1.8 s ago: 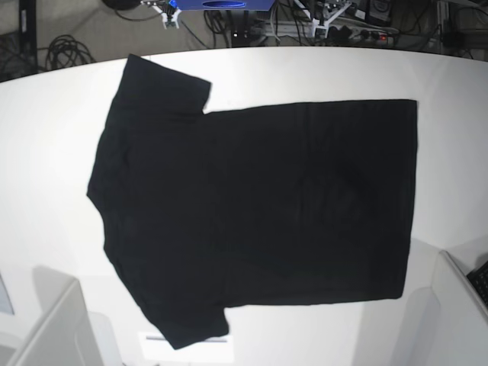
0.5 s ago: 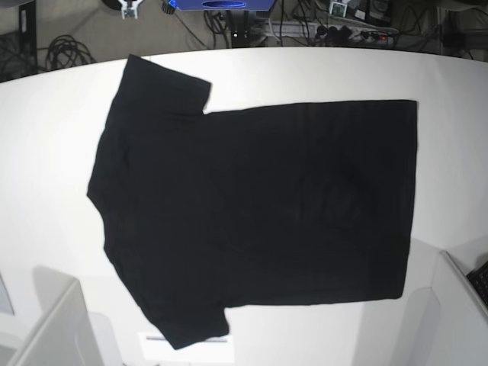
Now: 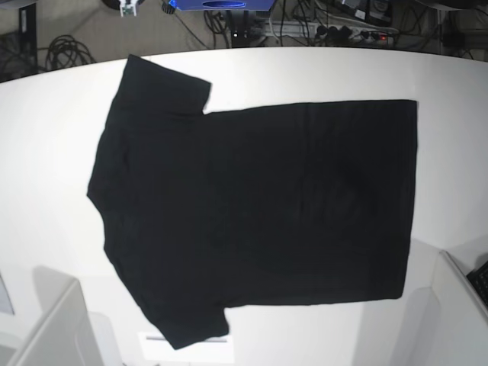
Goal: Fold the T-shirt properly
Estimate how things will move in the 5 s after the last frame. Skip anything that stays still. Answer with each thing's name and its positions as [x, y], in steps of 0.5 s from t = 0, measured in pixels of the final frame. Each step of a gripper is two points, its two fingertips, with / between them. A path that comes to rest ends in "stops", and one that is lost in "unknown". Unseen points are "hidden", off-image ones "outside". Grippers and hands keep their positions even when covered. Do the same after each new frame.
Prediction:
robot's left gripper: outside outside outside outside outside [352, 7]/[351, 7] [383, 40]/[378, 39] [433, 64]/[412, 66] [453, 75]/[434, 79] [454, 88]/[435, 92] [454, 87]/[435, 91]
robot's right gripper: outside [135, 2]/[135, 2] outside [135, 0]/[135, 0] outside [101, 24]/[101, 24] [68, 72]/[68, 72] [121, 129]/[94, 124] [106, 131]/[82, 121] [121, 118]/[98, 109] [140, 120]/[115, 112]

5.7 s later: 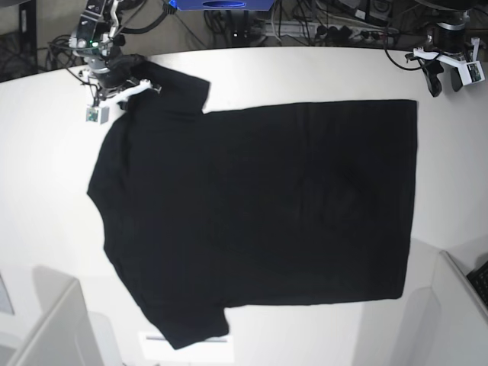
black T-shirt: [248, 202] [248, 202] [246, 201] [242, 197] [242, 197] [242, 197] [242, 197] [242, 197] [240, 195] [235, 187] [235, 180]
robot's left gripper: [453, 91]/[434, 95] [444, 90]/[419, 98] [463, 103]/[462, 103] [456, 101]/[456, 101] [471, 92]/[437, 110] [424, 99]/[390, 114] [414, 102]/[381, 117] [398, 105]/[393, 107] [398, 102]/[397, 102] [400, 98]/[399, 98] [398, 82]/[398, 82]
robot's right gripper: [128, 113]/[128, 113] [128, 113]/[128, 113] [126, 113]/[125, 113] [117, 111]/[116, 110] [119, 109]/[118, 109] [119, 109]/[118, 108] [119, 109]/[118, 109] [119, 109]/[118, 109] [113, 113]/[112, 113] [99, 101]/[99, 101] [97, 95]/[96, 94]

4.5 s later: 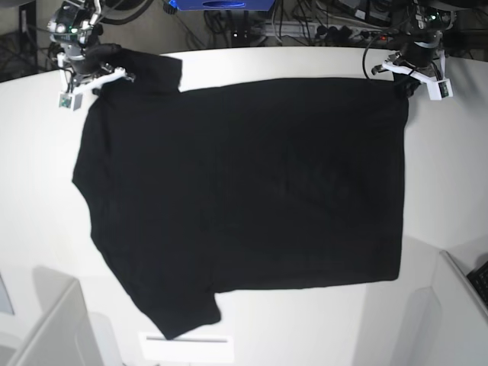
black T-shirt: [235, 187] [235, 179] [233, 182] [233, 189] [234, 201] [236, 210] [237, 216] stops
robot's left gripper: [400, 98]/[399, 98] [398, 83]/[398, 84] [386, 108]/[386, 108] [399, 108]/[398, 109] [402, 123]/[401, 123] [400, 142]/[400, 142] [404, 148]/[403, 148] [404, 166]/[404, 166] [404, 168]/[403, 168] [404, 171]/[403, 172] [414, 166]/[402, 175]
robot's right gripper: [100, 99]/[99, 99] [97, 95]/[96, 95] [93, 121]/[92, 120] [99, 141]/[99, 141] [98, 165]/[98, 165] [102, 183]/[101, 183] [110, 206]/[109, 206] [121, 215]/[120, 214] [118, 227]/[118, 226] [117, 230]/[116, 230] [126, 234]/[107, 227]

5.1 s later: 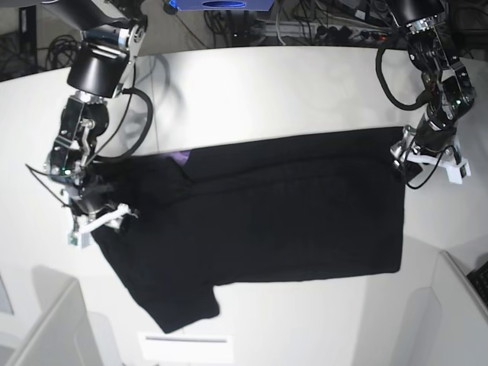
black T-shirt: [239, 219] [239, 219] [239, 219] [239, 219] [239, 219] [239, 212] [239, 203] [239, 194] [239, 174] [239, 150] [239, 149]
robot's left gripper: [420, 167]/[398, 182] [441, 131]/[412, 155] [421, 110]/[392, 129] [416, 112]/[390, 133] [413, 128]/[388, 151] [395, 140]/[384, 150] [390, 139]/[389, 140] [402, 124]/[401, 124] [401, 93]/[400, 93] [402, 76]/[401, 76] [402, 76]/[401, 76]
robot's right gripper: [122, 235]/[103, 228] [82, 200]/[69, 189] [89, 178]/[79, 163] [88, 184]/[79, 168] [88, 184]/[79, 168] [88, 184]/[79, 168] [87, 175]/[87, 174] [76, 156]/[76, 155] [70, 125]/[69, 124] [75, 102]/[74, 101] [75, 98]/[74, 97]

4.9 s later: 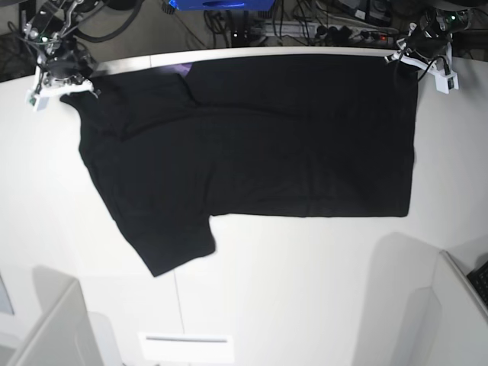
robot's left gripper: [402, 76]/[401, 76] [420, 71]/[392, 82] [471, 113]/[459, 119] [472, 162]/[471, 162] [467, 162]/[467, 162] [466, 155]/[466, 156] [460, 163]/[448, 166] [448, 193]/[416, 204] [420, 211]/[387, 216] [419, 212]/[386, 217] [406, 218]/[376, 220]
robot's right gripper: [75, 98]/[74, 97] [74, 98]/[61, 84] [30, 157]/[18, 142] [93, 235]/[76, 226] [126, 252]/[103, 246] [140, 244]/[118, 242] [129, 244]/[129, 244] [144, 242]/[144, 242] [133, 252]/[132, 252] [135, 260]/[135, 260] [135, 259]/[135, 259]

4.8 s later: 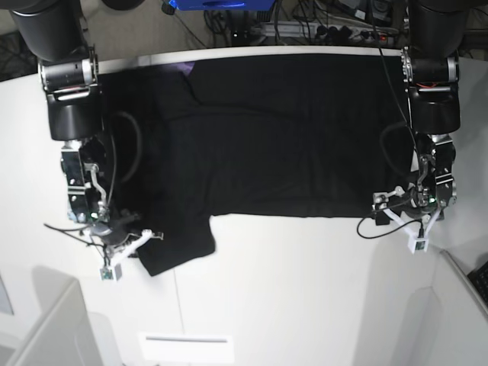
black T-shirt: [239, 149] [240, 149] [246, 152] [245, 147] [243, 135] [243, 126] [244, 118] [246, 112] [248, 109] stops
robot's left gripper: [410, 217]/[376, 220] [392, 219]/[391, 219] [409, 225]/[408, 225] [397, 204]/[396, 204] [411, 184]/[409, 184] [417, 158]/[416, 158] [415, 145]/[414, 145] [423, 129]/[422, 129] [420, 111]/[419, 111] [425, 106]/[413, 104] [429, 100]/[412, 100]
robot's right gripper: [136, 260]/[136, 260] [135, 255]/[135, 255] [123, 250]/[123, 250] [114, 233]/[114, 233] [99, 220]/[99, 220] [80, 200]/[80, 200] [80, 182]/[80, 182] [83, 161]/[83, 161] [89, 136]/[89, 135] [97, 129]/[83, 125] [101, 130]/[101, 130]

